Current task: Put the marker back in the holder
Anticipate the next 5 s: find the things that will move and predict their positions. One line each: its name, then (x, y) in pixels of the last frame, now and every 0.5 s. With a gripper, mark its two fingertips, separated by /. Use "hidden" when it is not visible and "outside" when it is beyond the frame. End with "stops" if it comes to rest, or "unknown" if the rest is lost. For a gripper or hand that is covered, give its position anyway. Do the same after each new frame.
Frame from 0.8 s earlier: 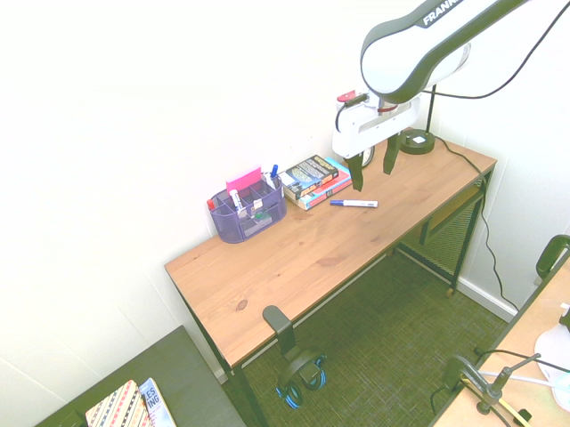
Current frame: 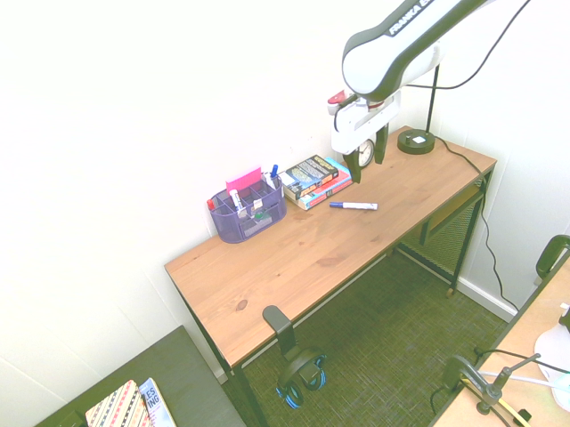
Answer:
white marker with blue cap: (354, 206) (354, 206) (354, 206) (354, 206) (354, 206) (354, 205) (354, 202) (354, 199) (358, 192) (342, 171) (300, 153)
robot gripper: (357, 182)/(379, 163) (349, 192)/(367, 174) (345, 199)/(361, 183) (347, 202)/(364, 188) (352, 206)/(367, 190) (357, 209)/(370, 192) (361, 206)/(369, 197) (363, 204)/(368, 199) (366, 199)/(370, 194) (349, 179)/(353, 175) (306, 164)/(310, 159)

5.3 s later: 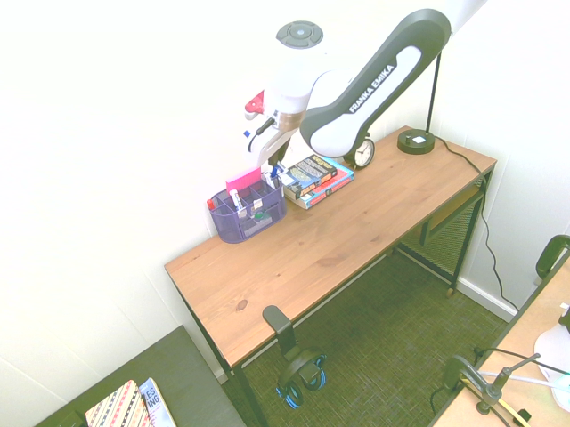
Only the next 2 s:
white marker with blue cap: (265, 151) (231, 170) (207, 182) (208, 193) (222, 215)
robot gripper: (273, 165)/(278, 160) (239, 184)/(244, 178) (214, 197)/(219, 191) (215, 206)/(221, 200) (212, 208)/(226, 194)

